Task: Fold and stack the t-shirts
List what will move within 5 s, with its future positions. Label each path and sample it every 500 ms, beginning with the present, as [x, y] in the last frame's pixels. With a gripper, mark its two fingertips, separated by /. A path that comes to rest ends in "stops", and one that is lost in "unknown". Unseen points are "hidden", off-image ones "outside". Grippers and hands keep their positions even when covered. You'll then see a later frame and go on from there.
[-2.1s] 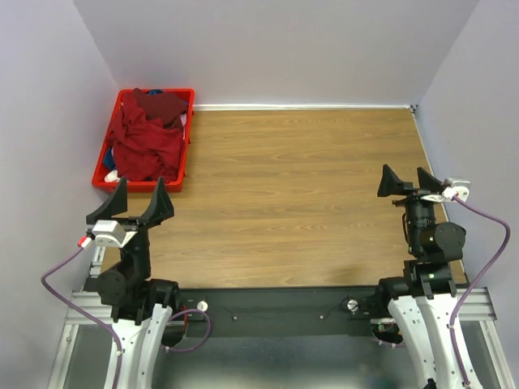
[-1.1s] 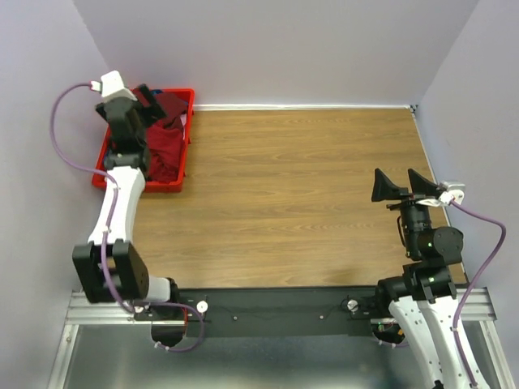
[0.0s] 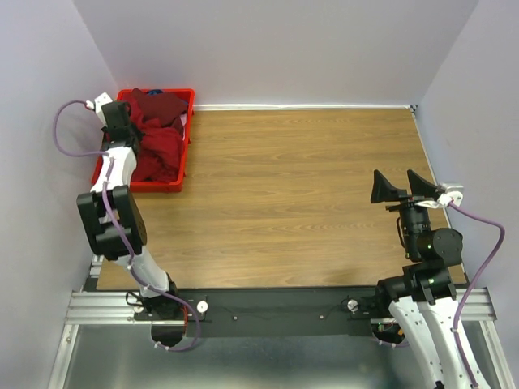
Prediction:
red t-shirt: [147, 143] [196, 123] [290, 89] [294, 157] [290, 197] [291, 198] [292, 199] [309, 201] [326, 202] [328, 202] [323, 207]
robot's left gripper: [130, 133]/[130, 133] [110, 52]/[110, 52] [266, 10]/[266, 10] [236, 130]/[255, 129] [225, 149]/[244, 149] [257, 188]/[273, 191] [268, 207]/[282, 211] [290, 229]/[299, 234] [305, 252]/[315, 260] [278, 164]/[279, 164] [261, 199]/[261, 199]
robot's right gripper: [378, 169]/[408, 169] [377, 169]/[408, 169] [378, 169]/[408, 169] [371, 161]/[399, 164] [338, 180]/[361, 189] [349, 184]/[370, 193] [366, 176]/[379, 182] [390, 160]/[390, 160] [382, 147]/[396, 156] [358, 178]/[373, 186] [351, 192]/[366, 200]

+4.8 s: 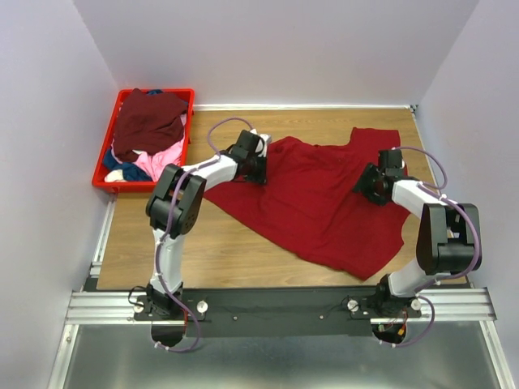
red t-shirt: [328, 202] [323, 213] [323, 224] [323, 233] [322, 233] [290, 218] [286, 216] [285, 216] [303, 221] [309, 222] [309, 222]
robot's left gripper: [265, 182]/[266, 183] [279, 254]/[284, 257] [239, 189]/[255, 190] [244, 205]/[256, 206] [253, 204]/[253, 204] [192, 150]/[214, 147] [212, 180]/[227, 180] [246, 217]/[257, 219] [264, 245]/[271, 249] [240, 186]/[249, 186] [232, 193]/[232, 193]
robot's right gripper: [354, 190]/[368, 199] [348, 191]/[363, 199] [345, 172]/[359, 179] [342, 176]/[356, 183] [345, 177]/[359, 185] [374, 176]/[387, 188] [344, 169]/[358, 176] [331, 160]/[343, 167] [363, 163]/[373, 173] [360, 149]/[370, 157] [345, 151]/[352, 158]

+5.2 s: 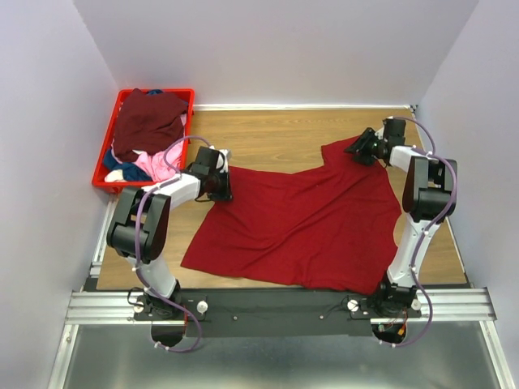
red t-shirt: [309, 222] [319, 228] [318, 231] [318, 231] [318, 231] [317, 227] [319, 217] [322, 214] [320, 217] [318, 207] [307, 172]
robot's left gripper: [232, 198]/[233, 198] [249, 227]/[249, 227] [249, 235]/[249, 235] [250, 232]/[250, 232] [250, 232]/[250, 232] [250, 231]/[250, 231] [254, 199]/[254, 199] [260, 251]/[260, 251] [254, 201]/[259, 201] [254, 195]/[259, 196] [228, 139]/[239, 139]
robot's right gripper: [344, 151]/[351, 158] [356, 151]/[364, 160] [323, 147]/[328, 150] [306, 179]/[310, 180] [306, 179]/[309, 180] [302, 172]/[306, 174] [340, 157]/[342, 160] [334, 164]/[338, 168] [342, 169]/[357, 177] [352, 187]/[368, 197] [340, 148]/[356, 155]

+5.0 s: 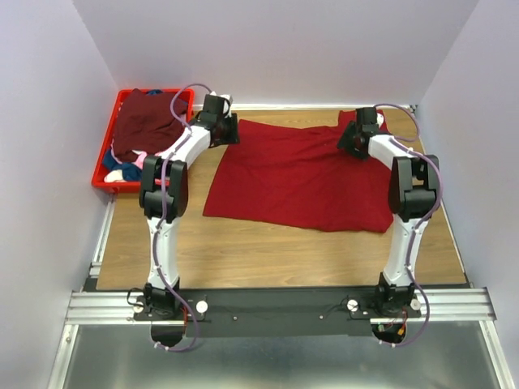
red t-shirt: [307, 172] [307, 172] [306, 170] [305, 167] [304, 165] [300, 157] stops
robot's left gripper: [229, 141]/[239, 141] [200, 151]/[222, 152] [184, 149]/[209, 151] [185, 150]/[209, 151] [188, 152]/[212, 154] [194, 155]/[217, 158] [195, 155]/[218, 158] [196, 156]/[219, 159] stops
robot's right gripper: [340, 148]/[355, 156] [361, 185]/[383, 200] [368, 221]/[383, 241] [370, 223]/[377, 234] [373, 185]/[373, 185] [356, 145]/[357, 147] [363, 157]/[378, 169] [363, 163]/[375, 173] [359, 167]/[369, 176] [352, 169]/[360, 179] [352, 166]/[357, 173]

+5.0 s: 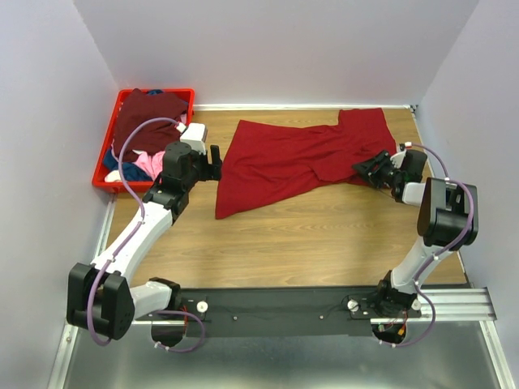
red t-shirt: [300, 157] [301, 159] [309, 166] [315, 175] [315, 173] [314, 159] [314, 152] stops
robot's left gripper: [198, 158]/[221, 161] [199, 159]/[222, 162] [196, 159]/[218, 162] [214, 160]/[236, 165] [239, 192]/[256, 196] [232, 162]/[249, 163] [214, 153]/[234, 154] [193, 160]/[215, 161] [192, 158]/[214, 159] [192, 159]/[215, 160] [194, 162]/[216, 163]
robot's right gripper: [352, 166]/[357, 173] [364, 172]/[364, 172] [395, 193]/[396, 194] [392, 191]/[407, 206] [370, 186]/[381, 199] [369, 157]/[379, 168] [374, 177]/[389, 188] [369, 213]/[384, 221] [368, 210]/[382, 217] [368, 208]/[382, 215] [370, 208]/[375, 211]

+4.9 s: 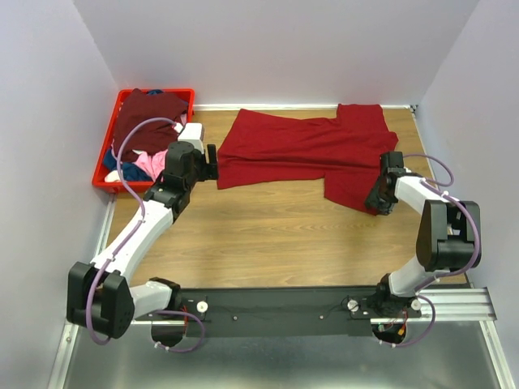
red t-shirt: [315, 152] [315, 152] [315, 152] [315, 152] [314, 151] [311, 146] [297, 93] [297, 135] [299, 195] [295, 204] [289, 199]
robot's left gripper: [194, 161]/[216, 162] [201, 168]/[220, 169] [214, 187]/[230, 189] [210, 180]/[225, 180] [217, 182]/[228, 183] [222, 181]/[222, 181] [170, 25]/[170, 25] [70, 71]/[70, 71] [175, 78]/[175, 78] [225, 127]/[225, 127] [219, 115]/[219, 115]
robot's right gripper: [369, 208]/[378, 213] [372, 209]/[372, 209] [367, 210]/[367, 210] [364, 211]/[364, 211] [364, 211]/[364, 211] [365, 206]/[365, 206] [437, 69]/[437, 69] outside [495, 76]/[495, 76] [387, 148]/[387, 148] [380, 144]/[380, 144]

